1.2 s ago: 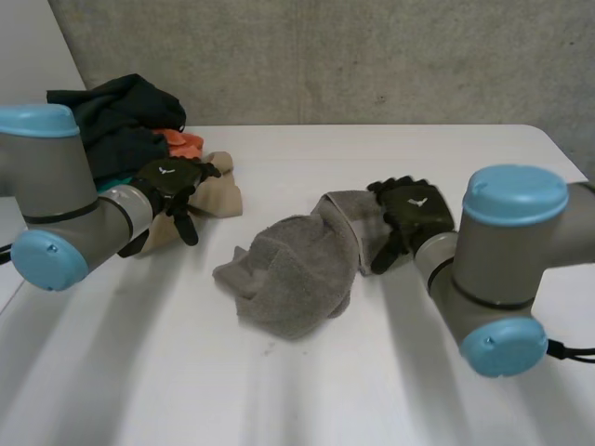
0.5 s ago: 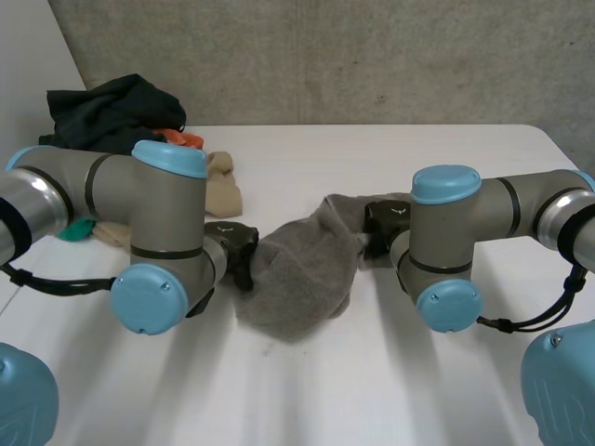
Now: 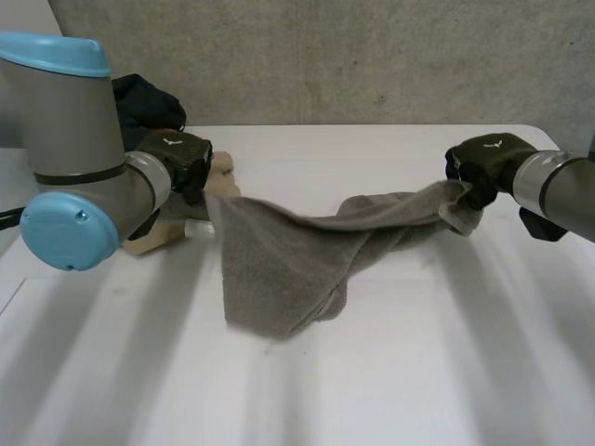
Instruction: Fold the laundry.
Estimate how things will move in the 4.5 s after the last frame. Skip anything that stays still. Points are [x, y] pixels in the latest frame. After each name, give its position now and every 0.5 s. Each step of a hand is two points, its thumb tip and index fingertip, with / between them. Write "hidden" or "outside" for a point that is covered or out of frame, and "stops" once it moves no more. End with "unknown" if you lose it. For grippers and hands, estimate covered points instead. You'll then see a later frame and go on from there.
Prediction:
grey towel: [314, 249] [347, 94] [340, 207] [347, 220] [344, 219] [351, 224] [362, 163] [350, 121] [371, 264] [377, 281]
left robot hand: [195, 202]/[205, 186] outside [207, 248]/[221, 223] [190, 257]/[204, 218] [192, 278]/[208, 243] [173, 270]/[187, 250] [180, 154]/[192, 134] outside [198, 293]/[219, 265] [205, 258]/[223, 232]
right robot hand: [468, 203]/[453, 182] outside [488, 246]/[473, 221] [493, 290]/[477, 250] [501, 282]/[490, 260] [536, 266]/[523, 251] [567, 169]/[554, 149] outside [572, 293]/[555, 280] [572, 269]/[553, 254]

